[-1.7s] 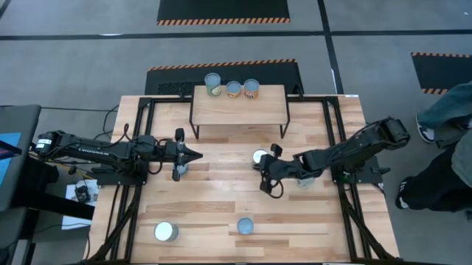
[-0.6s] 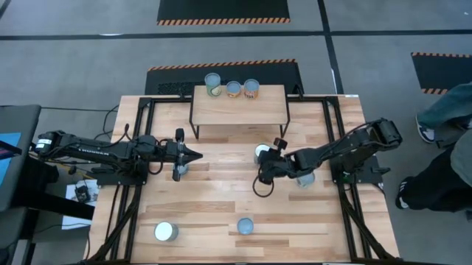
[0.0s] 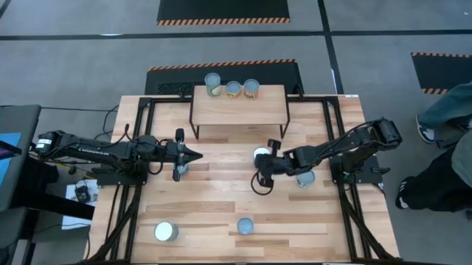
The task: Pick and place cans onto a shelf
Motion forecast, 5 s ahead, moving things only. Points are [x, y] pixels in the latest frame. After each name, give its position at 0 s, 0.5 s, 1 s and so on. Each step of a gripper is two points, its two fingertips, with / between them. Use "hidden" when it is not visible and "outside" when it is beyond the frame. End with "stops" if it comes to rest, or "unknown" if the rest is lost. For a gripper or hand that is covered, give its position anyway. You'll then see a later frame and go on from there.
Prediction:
tall can with white lid and colorful label: [261, 157] [267, 126] [272, 94] [272, 88] [274, 86] [273, 86] stops
robot's right gripper: [258, 162]/[258, 162] [260, 143]/[260, 143] [273, 98]/[273, 98] [274, 90]/[274, 90] [274, 87]/[274, 87] [272, 86]/[272, 85] [271, 84]/[271, 84] [270, 86]/[270, 84] [270, 86]/[271, 83] [268, 85]/[270, 77] [274, 95]/[274, 95]

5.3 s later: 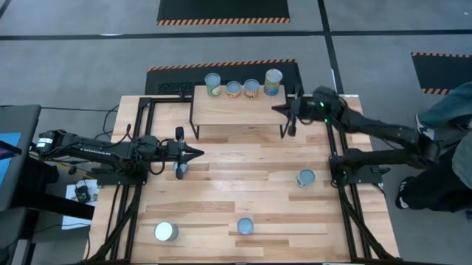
short teal can: [181, 168] [181, 168] [181, 168] [181, 168] hidden hidden hidden [232, 112] [234, 107] [235, 104] [234, 103]
robot's left gripper: [204, 152]/[204, 153] [208, 153]/[208, 153] [198, 156]/[198, 158] [186, 166]/[186, 172] [182, 168]/[183, 175] [191, 171]/[191, 171] [219, 139]/[219, 139] [233, 108]/[233, 108] [233, 109]/[233, 109] [236, 108]/[236, 109] [236, 106]/[236, 108]
robot's right gripper: [272, 108]/[272, 108] [270, 138]/[270, 138] [269, 141]/[269, 141] stops

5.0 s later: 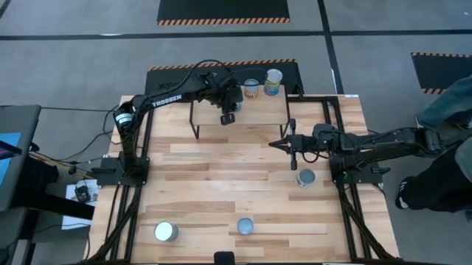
robot's left gripper: [236, 106]/[236, 109] [240, 101]/[240, 104] [256, 113]/[256, 113] [255, 122]/[255, 122] [227, 135]/[227, 135] [217, 140]/[217, 140] stops
robot's right gripper: [269, 145]/[269, 144] [269, 145]/[269, 145] [269, 145]/[269, 145] [269, 147]/[269, 147] [269, 158]/[269, 156] [297, 179]/[299, 171] [303, 182]/[307, 175] [300, 179]/[301, 177] [257, 172]/[257, 171] [236, 167]/[236, 166] [235, 166]/[234, 163]

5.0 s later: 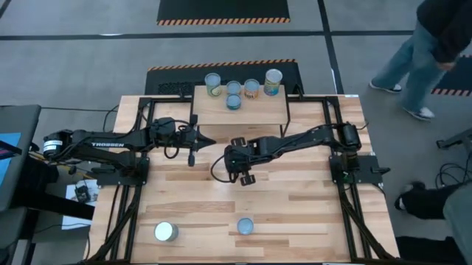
can with pale green and white label: hidden hidden hidden [232, 162] [232, 162] [232, 162] [232, 162] [232, 161] hidden [210, 99] [212, 97]
robot's left gripper: [216, 142]/[216, 142] [215, 145]/[215, 145] [216, 154]/[216, 154] [228, 154]/[228, 154] [232, 160]/[231, 164] [235, 161]/[234, 166] [237, 163]/[236, 168] [234, 165]/[234, 166] [224, 119]/[224, 119] [213, 101]/[213, 101] [215, 97]/[215, 97]
robot's right gripper: [235, 166]/[234, 163] [248, 165]/[248, 162] [250, 175]/[250, 174] [261, 173]/[261, 171] [265, 166]/[265, 166] stops

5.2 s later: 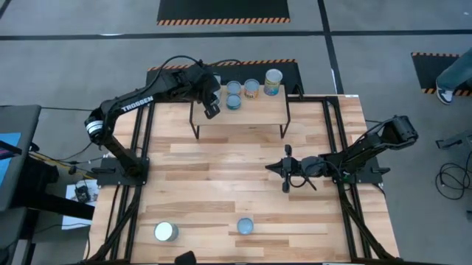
robot's left gripper: [216, 98]/[216, 98] [217, 95]/[218, 97] [215, 93]/[216, 96] [215, 93]/[216, 96] [216, 105]/[217, 108] [214, 138]/[214, 138] [214, 145]/[214, 145] stops
robot's right gripper: [265, 168]/[266, 167] [266, 168]/[266, 167] [266, 168]/[266, 167] [266, 168]/[266, 167] [266, 168]/[266, 168] [264, 166]/[264, 166] [257, 181]/[257, 180] [258, 194]/[257, 189] [249, 211]/[249, 202] [245, 221]/[246, 213] [247, 219]/[247, 214]

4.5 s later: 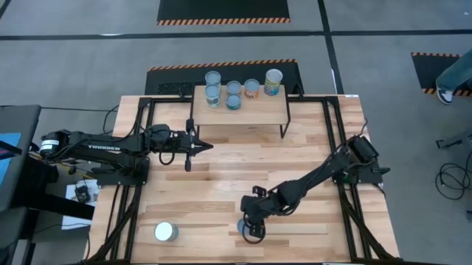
short can with red-orange label: [245, 226] [245, 226] [245, 226] [245, 225] [246, 213] [247, 188] [251, 157] [255, 126] [256, 107] [254, 104] [253, 104]
robot's right gripper: [245, 221]/[246, 213] [247, 219]/[247, 214] [246, 219]/[247, 214] [245, 219]/[245, 216] [246, 215]/[246, 214] [243, 160]/[243, 159] [257, 96]/[257, 96] [258, 96]/[258, 96] [263, 99]/[263, 99] [260, 97]/[260, 96] [258, 98]/[260, 97]

